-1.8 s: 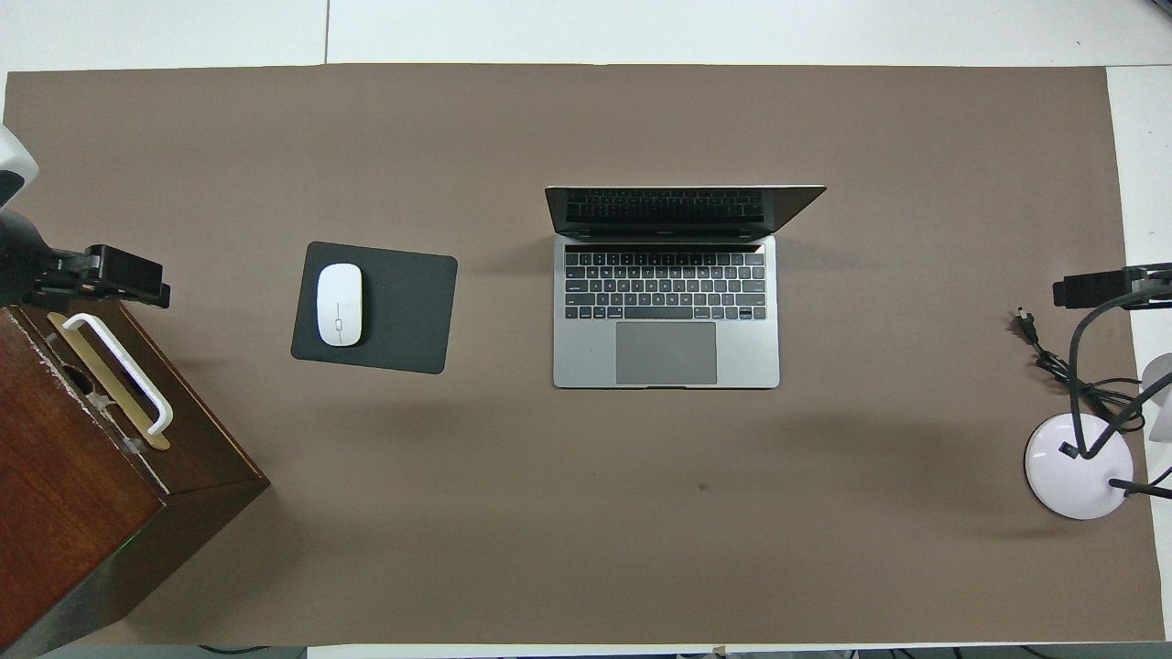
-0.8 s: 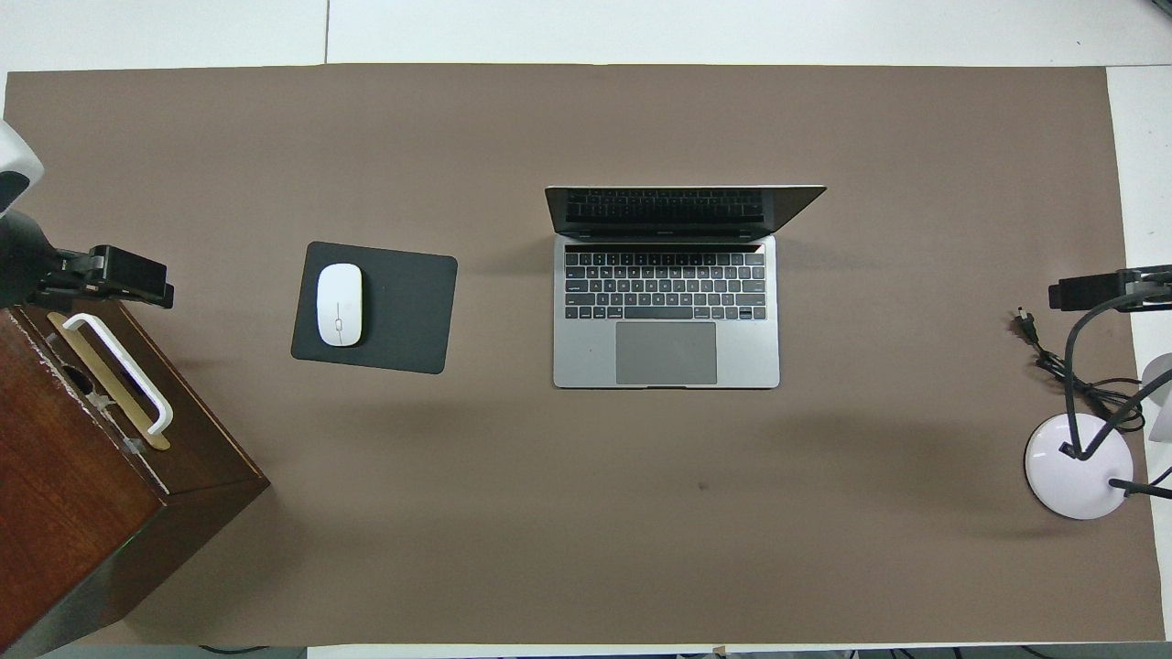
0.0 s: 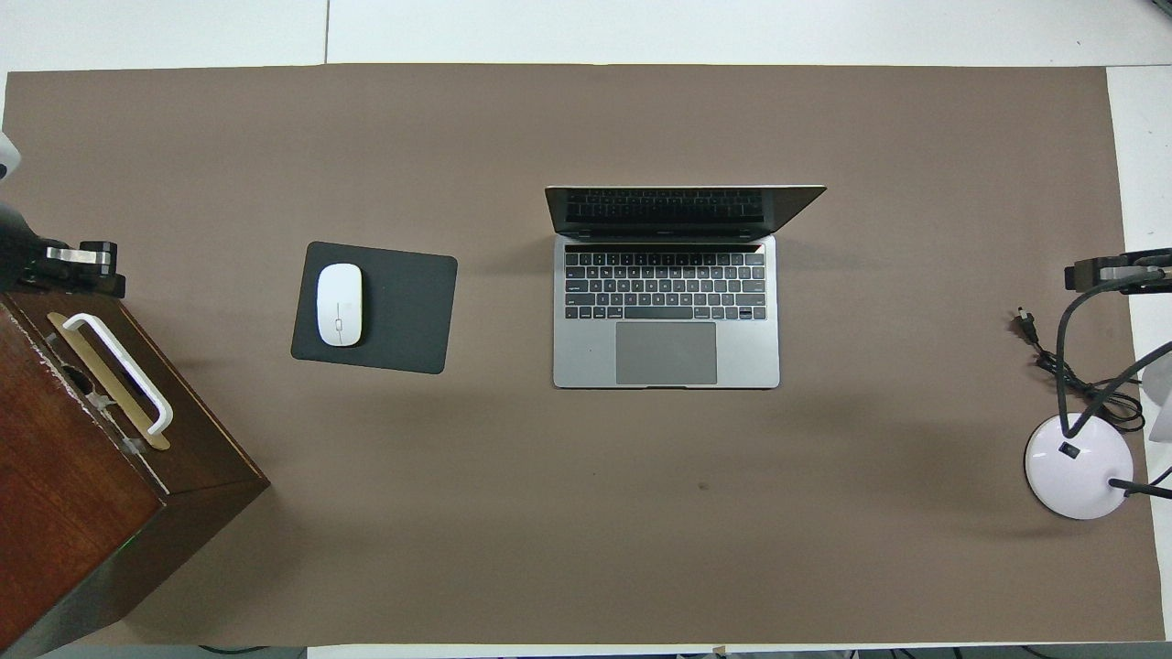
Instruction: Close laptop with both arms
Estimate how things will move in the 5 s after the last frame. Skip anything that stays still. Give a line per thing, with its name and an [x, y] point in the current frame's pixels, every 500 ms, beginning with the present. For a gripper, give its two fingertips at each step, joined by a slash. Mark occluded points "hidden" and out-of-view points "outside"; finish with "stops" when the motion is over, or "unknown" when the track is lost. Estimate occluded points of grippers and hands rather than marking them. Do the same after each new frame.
robot's left gripper: [115, 284]/[108, 285] [128, 232]/[127, 232] [213, 275]/[212, 276] [366, 337]/[365, 337] [475, 369]/[474, 369] [540, 369]/[539, 368] [566, 363]/[565, 362] stops
robot's right gripper: [1110, 275]/[1070, 277] [1120, 200]/[1119, 200] [935, 120]/[934, 120] [774, 142]/[773, 142] [705, 166]/[704, 166] [707, 159]/[707, 159] [723, 149]/[722, 149] stops

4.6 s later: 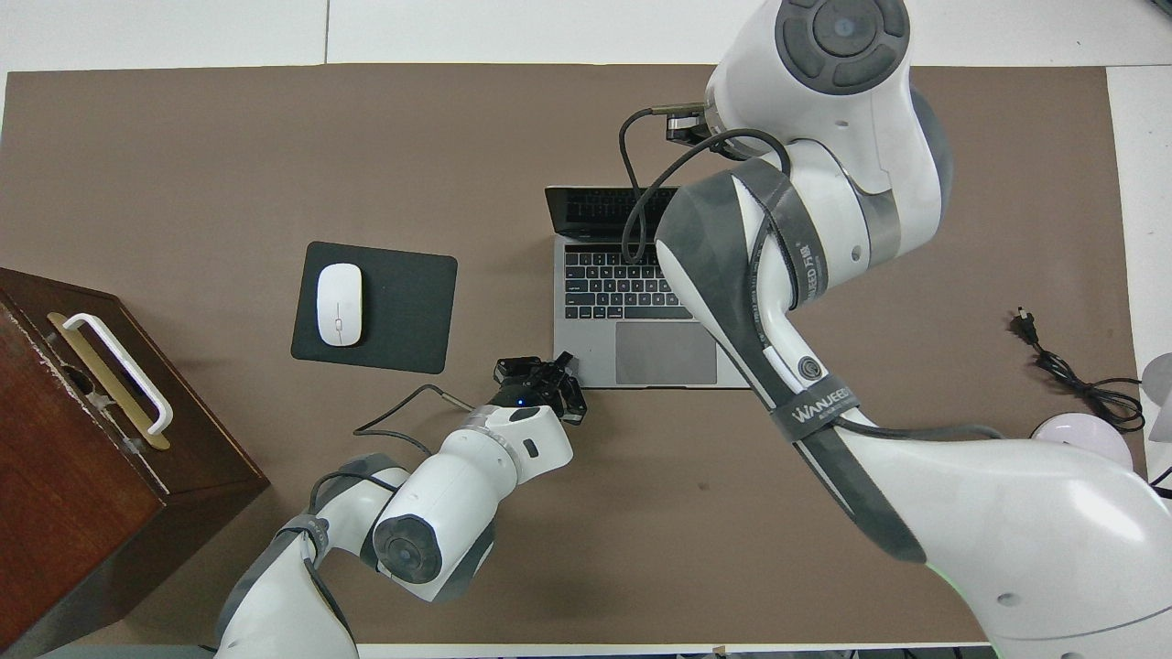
silver laptop: [670, 286] [670, 286] [670, 286] [668, 301] stops
robot's right gripper: [717, 141]/[716, 140] [718, 141]/[718, 141] [710, 155]/[709, 155] [698, 203]/[697, 203] [718, 279]/[717, 279] [719, 329]/[719, 329] [715, 338]/[714, 338] [734, 328]/[733, 328] [910, 233]/[910, 233] [1093, 238]/[1092, 238] [1086, 251]/[1086, 251]

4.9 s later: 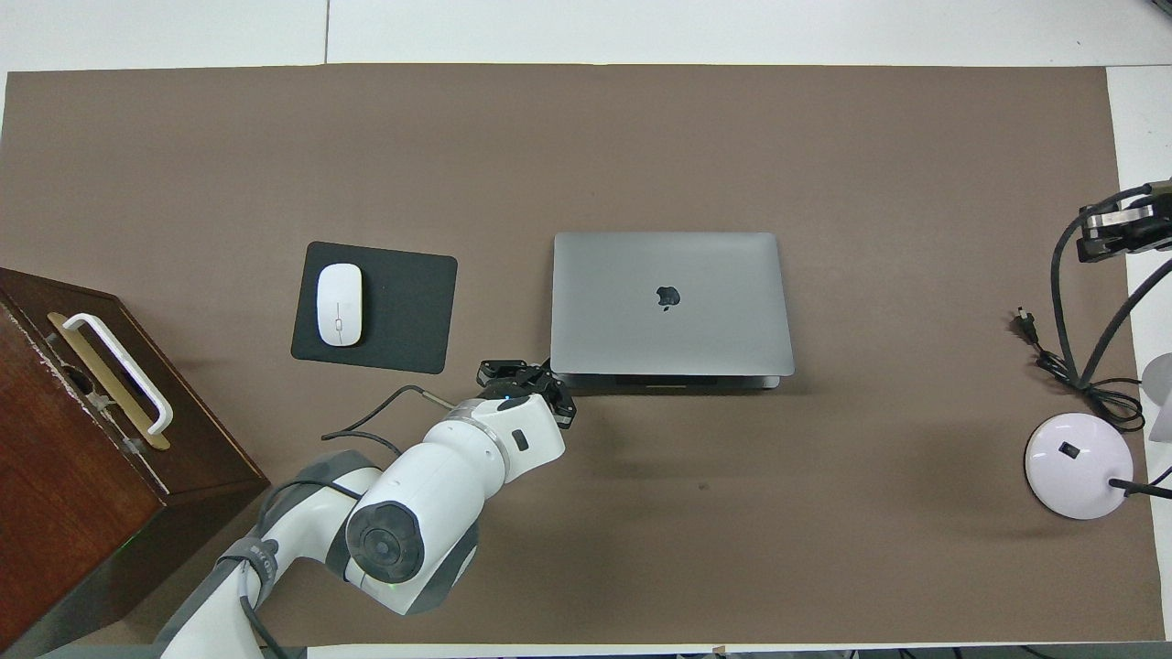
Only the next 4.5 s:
robot's left gripper: [553, 361]/[553, 361] [525, 402]/[524, 402] [435, 423]/[434, 423] [285, 412]/[285, 412] [166, 385]/[141, 383] [115, 330]/[16, 331] [127, 290]/[31, 292] [137, 290]/[42, 290] [119, 291]/[21, 291] [121, 311]/[24, 312]
robot's right gripper: [1088, 249]/[1087, 249] [1096, 254]/[1081, 254] [1164, 255]/[1069, 254] [1170, 258]/[1065, 256] [1169, 259]/[1064, 257] [1167, 259]/[1063, 258] [1165, 261]/[1061, 260] stops

